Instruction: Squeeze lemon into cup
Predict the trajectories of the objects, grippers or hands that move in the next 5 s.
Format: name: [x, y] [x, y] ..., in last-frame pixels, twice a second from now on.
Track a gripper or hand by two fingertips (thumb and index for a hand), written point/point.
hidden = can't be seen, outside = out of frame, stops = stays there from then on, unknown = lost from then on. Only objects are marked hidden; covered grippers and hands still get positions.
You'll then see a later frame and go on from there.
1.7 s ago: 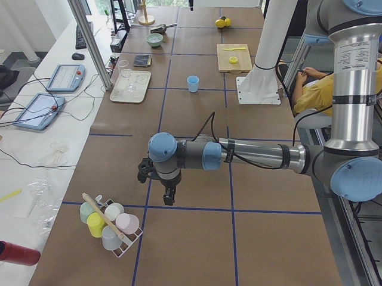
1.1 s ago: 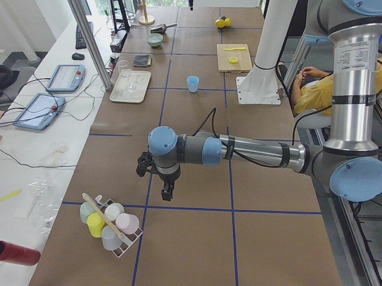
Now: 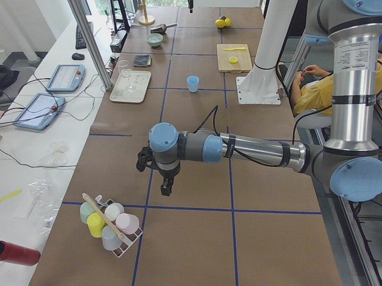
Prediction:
robot's left gripper: [169, 192]/[175, 172] [169, 191]/[175, 171] [166, 190]/[173, 170] [162, 187]/[171, 168] [162, 187]/[172, 168] [163, 188]/[172, 169] [165, 189]/[174, 170] stops
robot's right gripper: [192, 13]/[190, 9] [198, 24]/[197, 20] [211, 42]/[210, 37] [226, 56]/[225, 50] [235, 61]/[234, 55] [236, 63]/[235, 57] [235, 63]/[234, 57] [234, 63]/[233, 58] [233, 63]/[233, 58] [232, 62]/[231, 58] [230, 61]/[230, 57]

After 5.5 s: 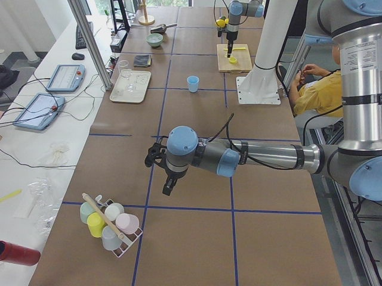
lemon slice: [230, 56] [223, 56] [213, 60] [204, 66] [196, 71] [193, 75] [193, 77] hidden hidden hidden hidden
robot's left gripper: [168, 191]/[178, 171] [171, 190]/[180, 171] [174, 190]/[183, 171] [174, 190]/[183, 171] [175, 190]/[184, 171] [175, 190]/[184, 170] [175, 190]/[184, 170] [175, 189]/[184, 170] [170, 178]/[176, 159] [171, 163]/[175, 147] [178, 154]/[181, 140]
robot's right gripper: [229, 59]/[229, 55] [224, 58]/[225, 55] [213, 62]/[214, 59] [199, 69]/[201, 65] [192, 76]/[194, 72] [191, 78]/[194, 75] [193, 80]/[195, 76] [192, 81]/[195, 75] [194, 67]/[197, 62] [197, 51]/[199, 45] [197, 43]/[197, 37]

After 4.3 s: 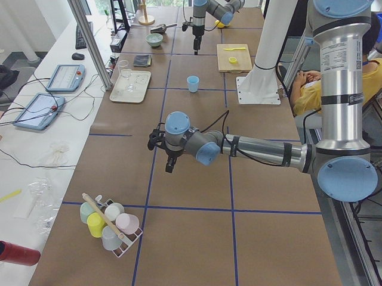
steel muddler with black tip: hidden hidden [191, 150] [191, 150] [190, 140] [188, 125] [186, 110] [185, 94] [187, 78] [188, 62] [187, 61]
robot's left gripper: [170, 170]/[176, 153] [175, 156]/[178, 141] [180, 155]/[182, 143] [182, 155]/[183, 145] [183, 155]/[185, 146] [184, 152]/[185, 148] [183, 130]/[184, 126] [177, 87]/[179, 84] [180, 64]/[182, 60] [183, 59]/[186, 55] [180, 59]/[183, 56]
robot's right gripper: [196, 57]/[199, 51] [197, 46]/[197, 40] [197, 43]/[197, 37] [197, 42]/[197, 37] [198, 42]/[198, 37] [198, 42]/[198, 37] [198, 41]/[198, 36] [199, 40]/[199, 35] [198, 39]/[199, 34] [196, 33]/[197, 28] [196, 29]/[197, 24]

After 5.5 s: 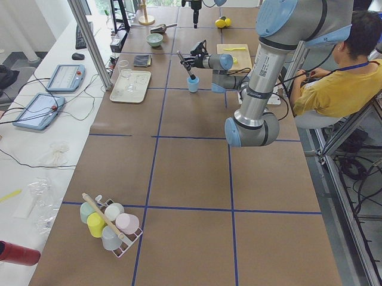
steel muddler with black tip: [186, 66] [188, 70] [189, 72] [189, 65] [189, 58] [188, 63] [186, 83] [187, 107] [190, 132] [191, 145] [191, 145]
hand on the right: [311, 74]/[308, 72] [313, 72]/[310, 71] [314, 70]/[311, 69] [314, 66]/[310, 64] [313, 62]/[310, 58] [313, 60]/[310, 55] [315, 60]/[312, 55] outside outside outside outside
robot's left gripper: [181, 63]/[183, 60] [183, 68]/[185, 66] [184, 72]/[187, 69] [186, 69]/[188, 67] [186, 55]/[188, 52] [182, 56]/[185, 55] [180, 80]/[183, 78] [181, 118]/[183, 114] [185, 145]/[186, 141] [183, 150]/[184, 147] [183, 150]/[184, 147]

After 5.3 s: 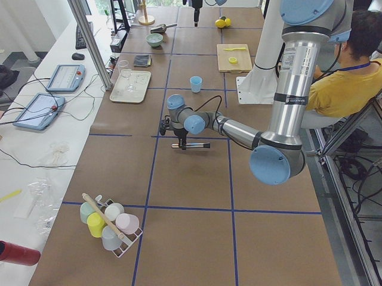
hand on the right: outside outside outside outside outside [304, 73]/[301, 70] [304, 74]/[300, 73] [304, 73]/[302, 71] [306, 67]/[306, 64] [307, 63]/[309, 59] [306, 65]/[306, 61]
robot's left gripper: [184, 150]/[185, 146] [185, 150]/[185, 146] [185, 151]/[186, 144] [183, 146]/[184, 139] [163, 165]/[169, 154] [160, 191]/[170, 173] [159, 187]/[168, 168] [160, 196]/[167, 176] [163, 198]/[171, 178] [172, 207]/[180, 186] [173, 209]/[181, 188]
robot's right gripper: [197, 28]/[198, 23] [196, 28]/[198, 23] [196, 28]/[197, 23] [196, 26]/[197, 21] [193, 16]/[193, 12] [194, 8]/[193, 4] [192, 5]/[191, 0] stops

